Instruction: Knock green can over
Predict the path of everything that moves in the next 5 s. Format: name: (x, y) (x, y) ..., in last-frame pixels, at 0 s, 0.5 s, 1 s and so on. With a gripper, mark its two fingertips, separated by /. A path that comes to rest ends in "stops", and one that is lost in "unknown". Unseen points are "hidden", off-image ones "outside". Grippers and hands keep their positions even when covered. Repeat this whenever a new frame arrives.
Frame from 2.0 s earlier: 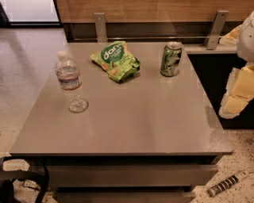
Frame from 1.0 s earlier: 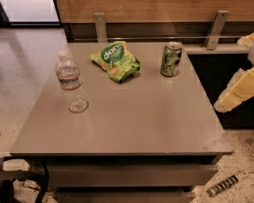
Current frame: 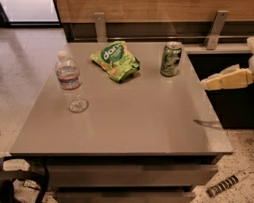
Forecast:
robot gripper: (202, 84)/(248, 40) (198, 72)/(251, 32) (194, 69)/(248, 29) (185, 63)/(232, 30) (176, 60)/(217, 32) (169, 63)/(205, 38) (163, 66)/(196, 42) (156, 66)/(184, 47) (156, 63)/(174, 50) (157, 61)/(169, 52) (157, 60)/(168, 51)

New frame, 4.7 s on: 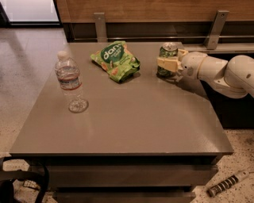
green soda can: (167, 60) (168, 58) (171, 54) (176, 51) (179, 50) (177, 53) (172, 57) (165, 65) (162, 69) stops
robot gripper: (157, 61)/(168, 52) (157, 59)/(168, 50) (160, 57)/(172, 46) (164, 54)/(176, 42) (167, 55)/(177, 42) (164, 59)/(174, 45) (160, 64)/(169, 50) (153, 73)/(161, 58) (150, 77)/(158, 63) stops

